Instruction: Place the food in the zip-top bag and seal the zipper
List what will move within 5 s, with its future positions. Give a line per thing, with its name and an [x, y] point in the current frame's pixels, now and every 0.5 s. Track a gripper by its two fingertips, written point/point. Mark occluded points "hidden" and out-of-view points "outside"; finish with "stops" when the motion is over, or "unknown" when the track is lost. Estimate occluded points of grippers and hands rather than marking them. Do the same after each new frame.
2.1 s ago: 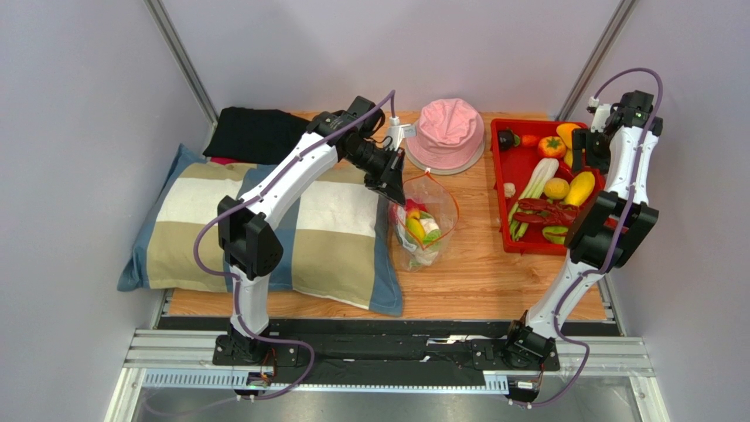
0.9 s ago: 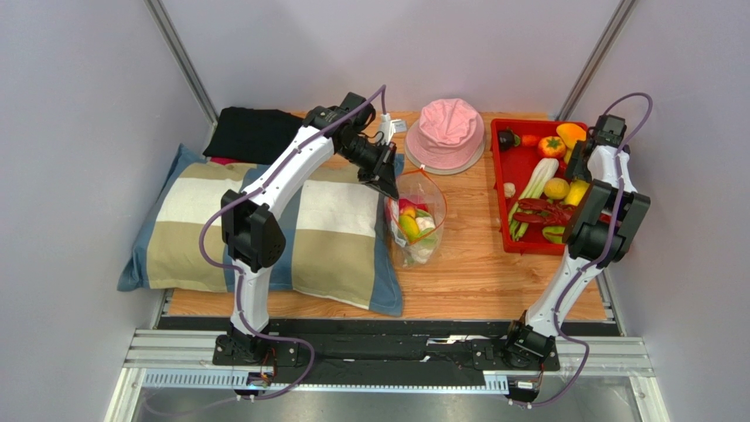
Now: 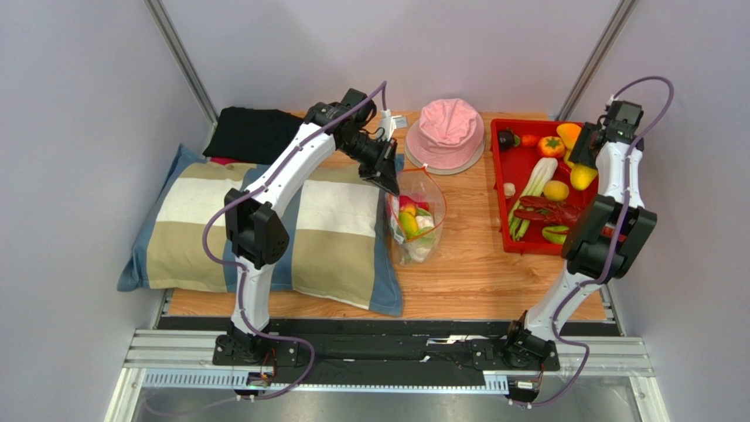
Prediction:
yellow mango: [584, 172] [473, 141] [412, 194] [423, 213] stops
small garlic bulb: [509, 189] [509, 189] [509, 189] [509, 189] [509, 189] [509, 189] [509, 189] [510, 191] [497, 182] [429, 178] [399, 197]
robot's right gripper: [576, 161]/[598, 169] [464, 137]/[483, 134] [400, 195]/[416, 189] [403, 195]/[431, 187] [509, 162]/[536, 166] [521, 175]/[535, 178] [504, 185]/[518, 189] [506, 191]/[513, 193] [526, 165]/[532, 166] [433, 167]/[437, 163] [404, 200]/[420, 182]

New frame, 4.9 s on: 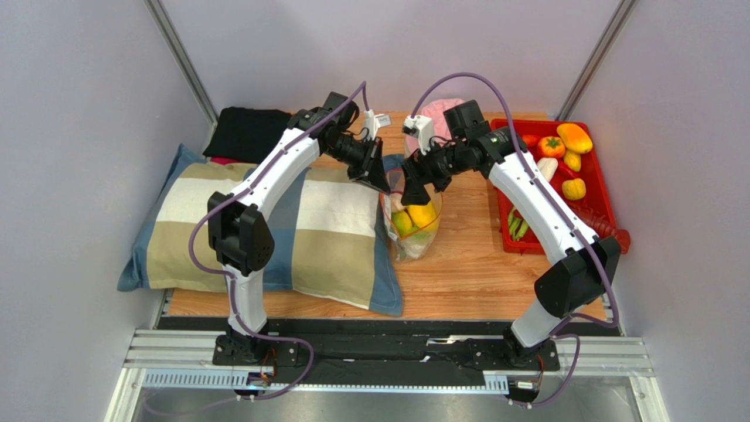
clear zip-top bag: [411, 213] [413, 213] [411, 213] [409, 215] [409, 215] [409, 212] [409, 210] [410, 208] [411, 217] [417, 238] [419, 261]
yellow mango: [421, 209] [421, 208] [419, 210] [419, 208] [420, 204] [420, 200] [420, 197] [419, 196] [423, 205] [422, 239] [414, 264]
small garlic bulb: [400, 197] [398, 196] [400, 195] hidden hidden hidden hidden hidden hidden [420, 218] [431, 245]
robot's left gripper: [390, 192]/[390, 192] [390, 191]/[390, 191] [396, 189]/[396, 189] [404, 203]/[412, 205] [407, 206]/[419, 210] [406, 201]/[420, 207] [407, 198]/[423, 203] [405, 199]/[405, 199] [411, 204]/[411, 204] [400, 224]/[400, 224] [407, 237]/[407, 237]
robot's right gripper: [404, 201]/[420, 183] [432, 196]/[446, 186] [426, 212]/[426, 212] [416, 198]/[416, 198] [414, 193]/[414, 193] [412, 185]/[412, 185] [410, 183]/[410, 183] [416, 170]/[431, 179] [479, 164]/[510, 161] [459, 232]/[479, 210] [454, 260]/[465, 229]

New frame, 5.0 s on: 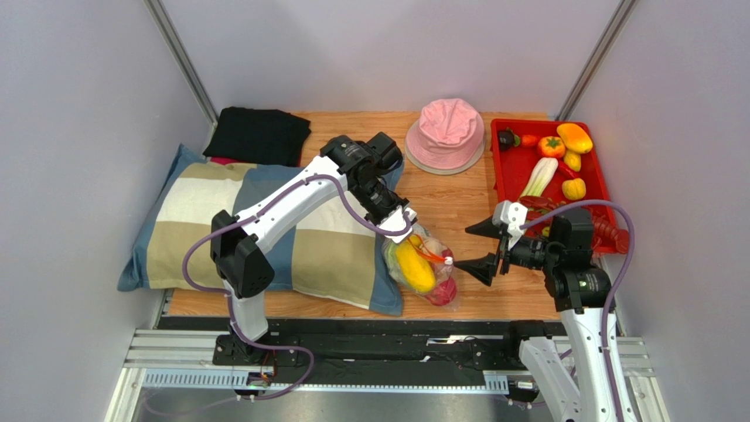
clear zip-top bag: [420, 263] [420, 261] [420, 255] [422, 250] [423, 250] [425, 252] [426, 252] [426, 253] [426, 254] [432, 252] [434, 250]
yellow mango: [414, 266] [414, 266] [419, 259] [424, 253] [425, 253] [426, 254] [428, 254] [429, 254] [431, 254] [438, 256] [444, 257]
small garlic bulb: [432, 247] [432, 247] [432, 240] hidden hidden hidden hidden hidden [443, 238] [446, 237] [449, 236]
robot's left gripper: [407, 237]/[407, 237] [405, 237]/[405, 237] [409, 231]/[409, 231] [410, 229]/[410, 229] [429, 206]/[423, 219] [461, 223]/[454, 239] [466, 227]/[460, 243] [461, 238]/[461, 238] [433, 228]/[433, 228] [391, 214]/[390, 215] [373, 210]/[373, 210]
robot's right gripper: [454, 262]/[464, 231] [455, 281]/[462, 248] [447, 281]/[451, 249] [447, 247]/[448, 245] [449, 246]/[449, 246] [449, 245]/[449, 245] [450, 245]/[450, 245] [451, 243]/[451, 243] [456, 244]/[456, 244] [467, 241]/[467, 241] [478, 237]/[478, 237]

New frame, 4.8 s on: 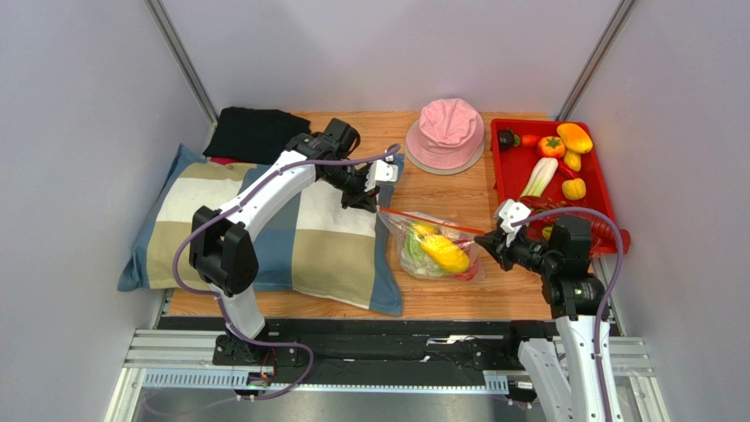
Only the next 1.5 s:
robot's left gripper: [374, 209]/[374, 210] [372, 224]/[372, 224] [380, 221]/[380, 224] [382, 175]/[391, 199]
robot's right gripper: [476, 238]/[476, 238] [479, 246]/[479, 246] [478, 236]/[478, 236] [476, 212]/[496, 199]

